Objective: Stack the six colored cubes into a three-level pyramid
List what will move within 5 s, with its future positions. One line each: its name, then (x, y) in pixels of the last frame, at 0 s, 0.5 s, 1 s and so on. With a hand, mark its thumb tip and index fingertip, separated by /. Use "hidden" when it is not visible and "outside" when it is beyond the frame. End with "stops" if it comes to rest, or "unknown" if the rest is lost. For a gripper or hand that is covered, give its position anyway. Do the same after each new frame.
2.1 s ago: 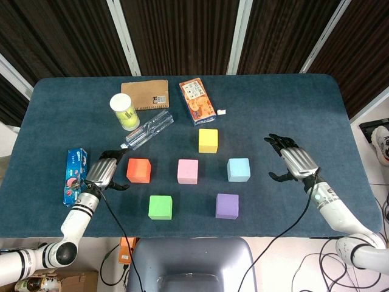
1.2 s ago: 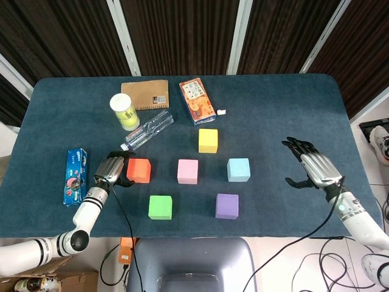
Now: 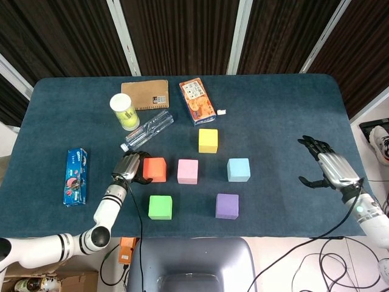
orange cube: (154, 170) (162, 171) stops
left robot hand: (152, 179)/(151, 157) (160, 180)/(159, 158) (161, 182)/(161, 159) (161, 184)/(161, 160) (143, 187)/(142, 158) (98, 194)/(97, 153) (53, 201)/(43, 159) (39, 204)/(27, 162) (36, 205)/(23, 162) (33, 205)/(19, 162) (33, 205)/(18, 162)
right robot hand: (299, 177)/(298, 140) (308, 176)/(308, 137) (310, 176)/(310, 137) (310, 176)/(310, 137) (305, 177)/(304, 138) (291, 178)/(288, 140) (240, 174)/(235, 140) (208, 181)/(201, 147) (194, 181)/(189, 151) (191, 180)/(187, 156) (191, 180)/(186, 157)

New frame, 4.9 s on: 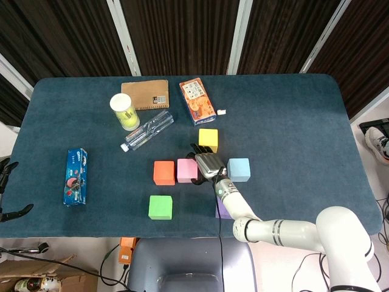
light blue cube: (239, 170) (239, 170) (239, 170) (239, 170) (239, 170) (239, 170) (239, 170) (239, 170) (234, 169) (220, 168) (210, 169)
left robot hand: (33, 205)/(18, 162) (33, 205)/(18, 162) (33, 206)/(18, 163) (32, 206)/(17, 163) (29, 206)/(14, 163) (27, 207)/(10, 164) (28, 208)/(11, 165) (30, 209)/(13, 165) (30, 208)/(13, 165) (29, 208)/(11, 165) (27, 208)/(9, 165)
right robot hand: (191, 179)/(187, 157) (187, 181)/(183, 159) (185, 181)/(181, 158) (183, 181)/(180, 158) (186, 181)/(181, 155) (205, 181)/(199, 149) (244, 177)/(240, 145) (246, 180)/(242, 152) (239, 178)/(236, 156) (226, 177)/(223, 155) (215, 177)/(213, 155)

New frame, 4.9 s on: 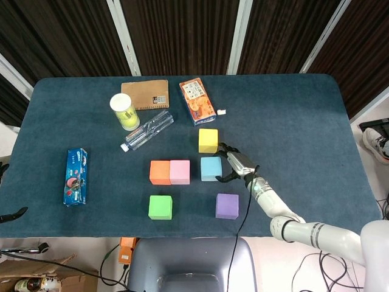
light blue cube: (211, 169) (206, 169) (203, 171) (207, 173) (205, 172) (202, 169) (202, 172) (199, 171) stops
right robot hand: (216, 177)/(214, 155) (211, 178)/(208, 156) (208, 179)/(205, 157) (212, 181)/(209, 159) (210, 180)/(208, 159) (207, 177)/(205, 156) (207, 180)/(205, 158) (203, 179)/(202, 158) (202, 180)/(201, 159) (203, 182)/(201, 155) (212, 180)/(209, 150)

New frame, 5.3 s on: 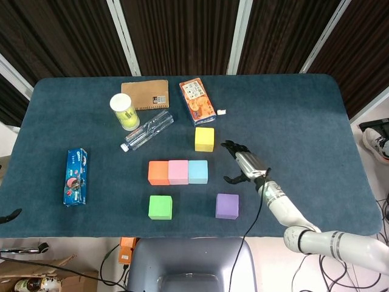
left robot hand: (21, 209)/(1, 167) (21, 208)/(0, 166) (20, 207)/(0, 166) (19, 208)/(0, 166) (20, 208)/(0, 166) (21, 210)/(0, 167) (41, 222)/(26, 177) (88, 235)/(86, 190) (127, 230)/(128, 190) (144, 226)/(146, 189) (152, 224)/(154, 188)
right robot hand: (224, 177)/(221, 144) (241, 173)/(232, 160) (229, 173)/(219, 170) (220, 175)/(210, 170) (217, 176)/(207, 171) (220, 178)/(211, 169) (240, 181)/(234, 158) (265, 174)/(264, 141) (275, 162)/(276, 130) (278, 158)/(280, 127) (280, 158)/(281, 128)

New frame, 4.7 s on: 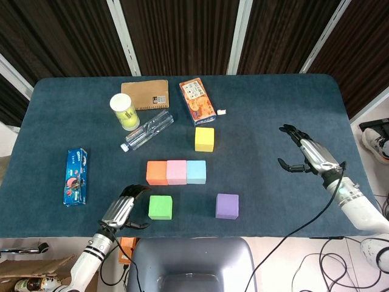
green cube: (160, 207) (160, 207) (161, 208) (158, 204) (148, 188) (155, 169) (161, 159) (167, 163) stops
left robot hand: (149, 224)/(150, 188) (155, 223)/(156, 188) (158, 221)/(160, 192) (157, 216)/(157, 191) (147, 202)/(145, 173) (154, 181)/(152, 155) (161, 170)/(158, 145) (166, 174)/(165, 149) (168, 177)/(168, 151) (167, 176)/(166, 151) (167, 176)/(165, 150)
right robot hand: (278, 159)/(280, 128) (281, 157)/(282, 127) (283, 157)/(284, 128) (285, 157)/(287, 127) (287, 155)/(289, 125) (289, 153)/(290, 123) (290, 152)/(291, 122) (291, 153)/(292, 124) (293, 154)/(295, 125) stops

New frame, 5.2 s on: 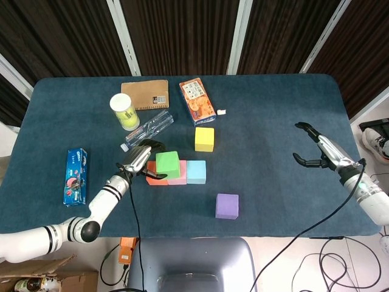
purple cube: (227, 206) (227, 206) (227, 206) (227, 206) (227, 206) (227, 206) (227, 206) (227, 206) (227, 206) (228, 200) (239, 185)
left robot hand: (167, 176)/(165, 150) (166, 176)/(165, 151) (165, 177)/(166, 152) (163, 178)/(166, 150) (144, 180)/(144, 145) (80, 194)/(72, 156) (50, 206)/(39, 169) (50, 206)/(39, 169) (51, 206)/(40, 170) (49, 207)/(38, 170) (46, 205)/(34, 169)
right robot hand: (294, 153)/(295, 125) (294, 154)/(296, 125) (294, 154)/(295, 125) (295, 154)/(296, 125) (295, 157)/(296, 128) (279, 177)/(280, 145) (257, 201)/(257, 168) (244, 215)/(243, 182) (237, 216)/(237, 186) (238, 210)/(239, 187) (250, 196)/(249, 172)

